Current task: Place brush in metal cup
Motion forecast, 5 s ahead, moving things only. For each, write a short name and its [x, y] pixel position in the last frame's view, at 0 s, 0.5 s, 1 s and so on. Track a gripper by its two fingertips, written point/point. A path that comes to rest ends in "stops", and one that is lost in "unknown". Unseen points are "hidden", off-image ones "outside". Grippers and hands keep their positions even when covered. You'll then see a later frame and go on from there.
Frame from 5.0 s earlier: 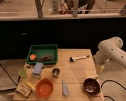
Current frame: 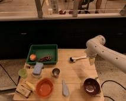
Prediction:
robot's right gripper: [91, 65]/[85, 54] [91, 64]/[85, 53] [91, 64]/[85, 53] [91, 63]/[85, 52] [91, 63]/[85, 52] [91, 62]/[85, 52] [90, 63]/[85, 52] [90, 63]/[85, 53] [90, 64]/[85, 54] [89, 65]/[84, 55] [89, 65]/[84, 56]

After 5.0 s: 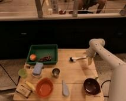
robot's right gripper: [89, 65]/[84, 56] [89, 66]/[83, 56] [88, 66]/[82, 56] [88, 66]/[82, 56] [87, 66]/[81, 57] [86, 66]/[80, 57] [86, 66]/[80, 57] [85, 66]/[79, 57] [85, 67]/[78, 57] stops

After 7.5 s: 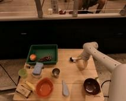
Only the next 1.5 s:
robot's right gripper: [85, 68]/[78, 59] [85, 68]/[78, 59] [84, 66]/[79, 57] [84, 65]/[79, 56]

